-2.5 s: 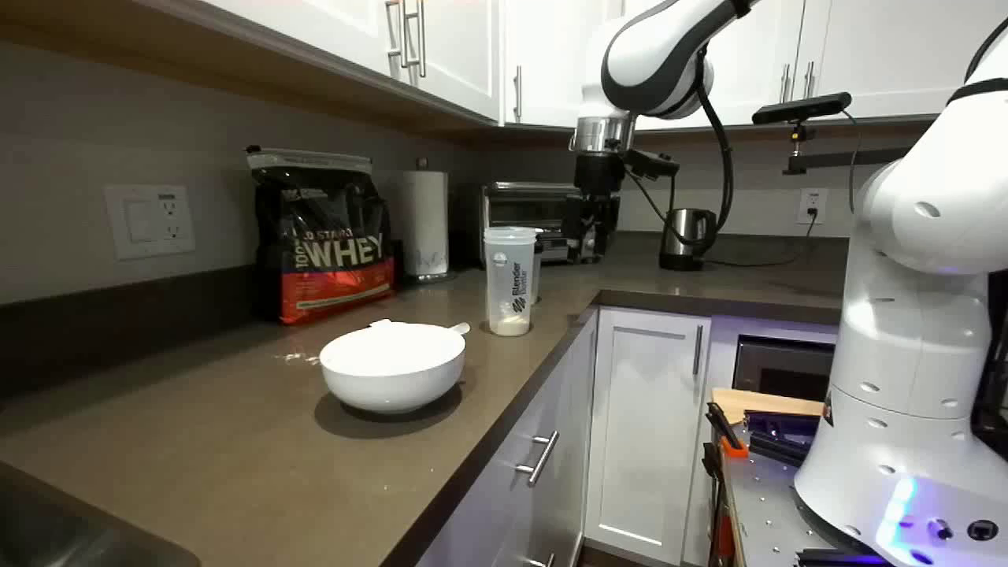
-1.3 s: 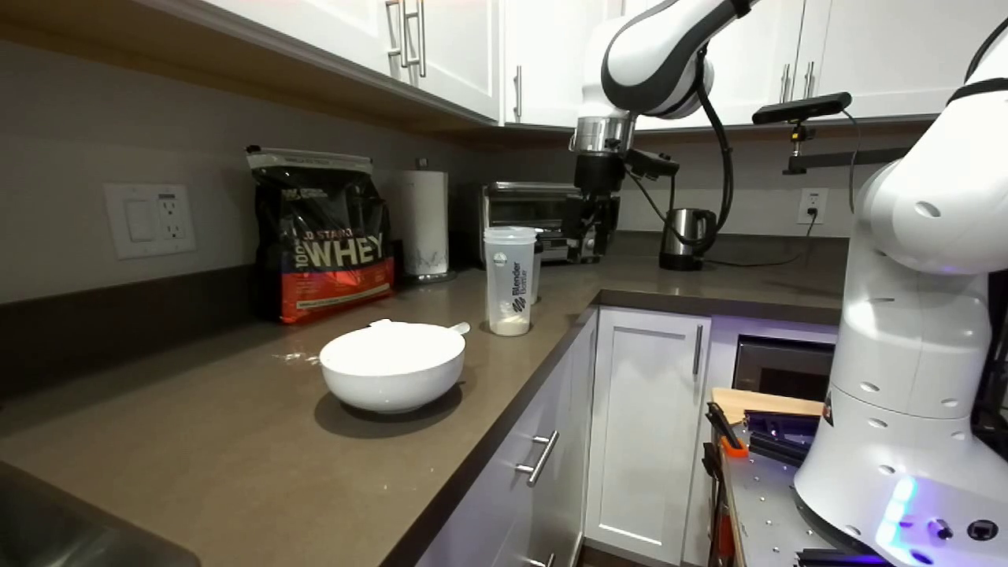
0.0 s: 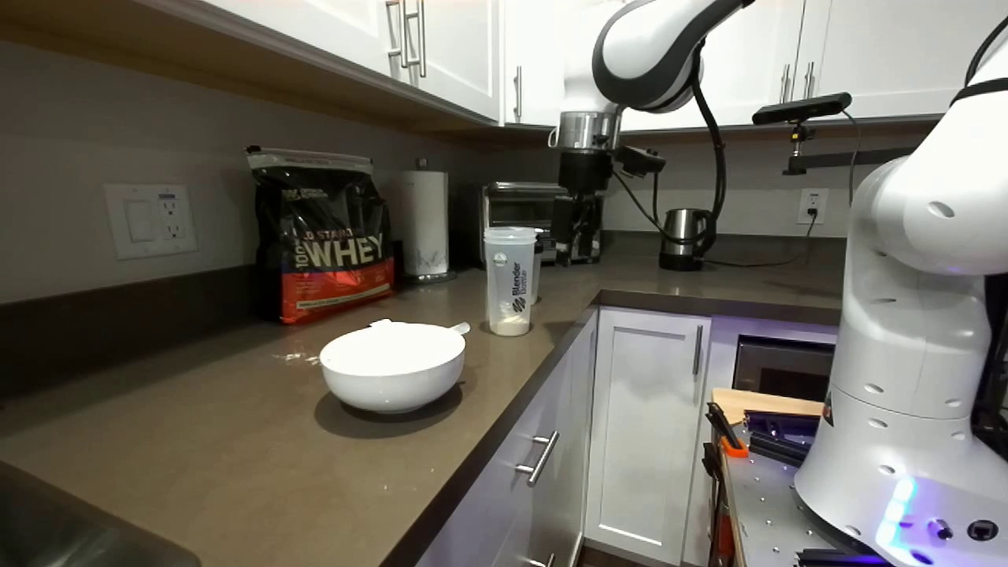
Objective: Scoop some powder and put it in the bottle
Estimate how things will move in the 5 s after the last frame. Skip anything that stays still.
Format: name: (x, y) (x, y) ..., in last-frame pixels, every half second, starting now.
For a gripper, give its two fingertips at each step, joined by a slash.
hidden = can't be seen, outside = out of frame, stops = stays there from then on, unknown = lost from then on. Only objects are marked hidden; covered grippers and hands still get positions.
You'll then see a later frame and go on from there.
gripper: (584, 257)/(564, 267) (573, 265)/(563, 278) (543, 271)/(549, 275) (508, 287)/(524, 287) (486, 301)/(505, 303) (475, 303)/(494, 307) (476, 300)/(493, 304) (477, 296)/(484, 300) (479, 298)/(487, 303) (481, 313)/(494, 320) (480, 325)/(493, 331)

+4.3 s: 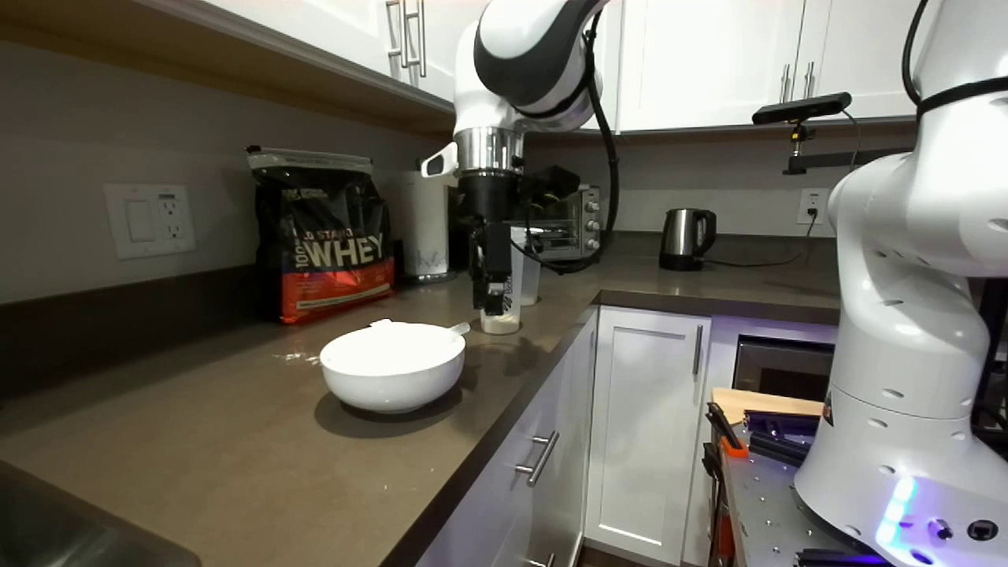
white plastic scoop: (417, 342) (417, 342) (417, 342) (417, 342) (417, 342) (417, 342) (417, 342) (416, 342) (413, 342) (404, 335) (398, 326)
gripper: (482, 309)/(493, 315) (482, 323)/(495, 329) (462, 318)/(477, 325) (455, 315)/(466, 320) (453, 323)/(462, 324) (459, 333)/(465, 334) (462, 335)/(463, 335) (461, 336)/(461, 336) (455, 336)/(456, 336) (451, 328)/(452, 328) (445, 316)/(446, 316)

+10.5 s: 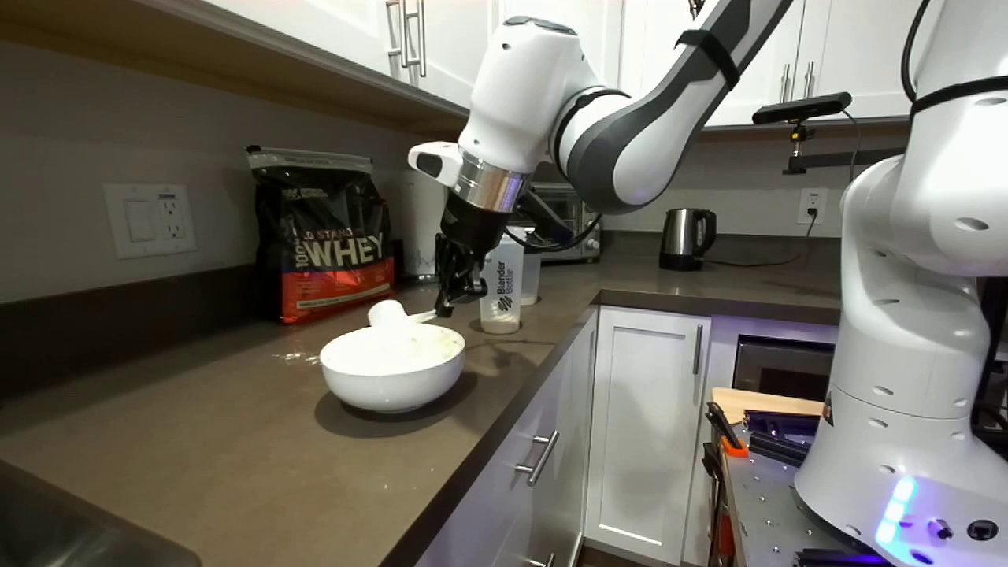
white plastic scoop: (395, 318) (393, 311) (390, 304) (387, 304) (385, 303) (378, 297) (375, 294) (392, 289) (405, 294) (412, 315) (416, 332)
gripper: (441, 314)/(442, 315) (435, 296)/(436, 298) (435, 303)/(436, 305) (431, 303)/(431, 304) (430, 305)/(431, 307) (424, 300)/(425, 301) (420, 300)/(420, 301) (441, 286)/(442, 287) (454, 290)/(455, 291) (461, 301)/(461, 302) (457, 296)/(467, 313)

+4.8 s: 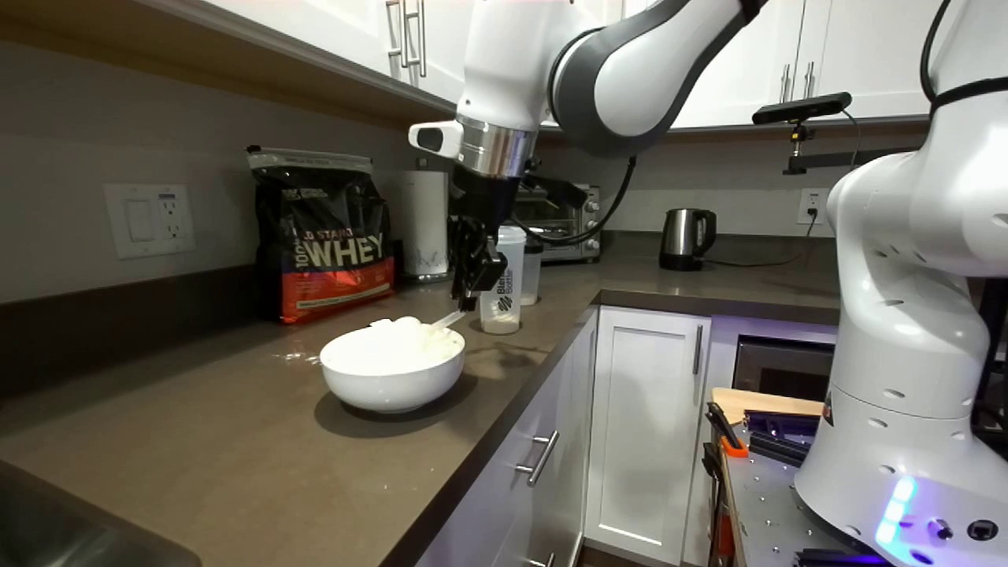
gripper: (459, 299)/(465, 309) (457, 295)/(468, 315) (454, 297)/(463, 314) (452, 299)/(460, 316) (451, 301)/(460, 318) (451, 305)/(461, 321) (453, 312)/(460, 323) (456, 318)/(457, 319) (452, 314)/(459, 325) (451, 321)/(456, 329) (451, 331)/(454, 336)

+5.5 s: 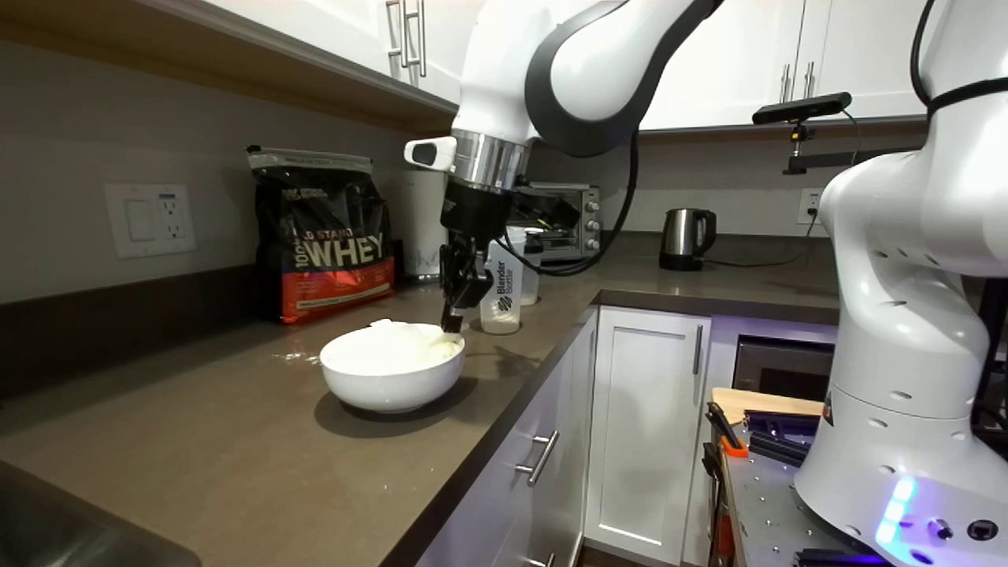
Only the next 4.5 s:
white plastic scoop: (414, 339) (409, 333) (404, 328) (394, 329) (382, 330) (378, 337) (389, 351) (393, 352) stops
gripper: (449, 330)/(450, 331) (446, 325)/(446, 326) (442, 320)/(443, 321) (429, 304)/(429, 305) (412, 315)/(412, 316) (413, 328)/(413, 330) (430, 354)/(431, 355) (429, 350)/(430, 351) stops

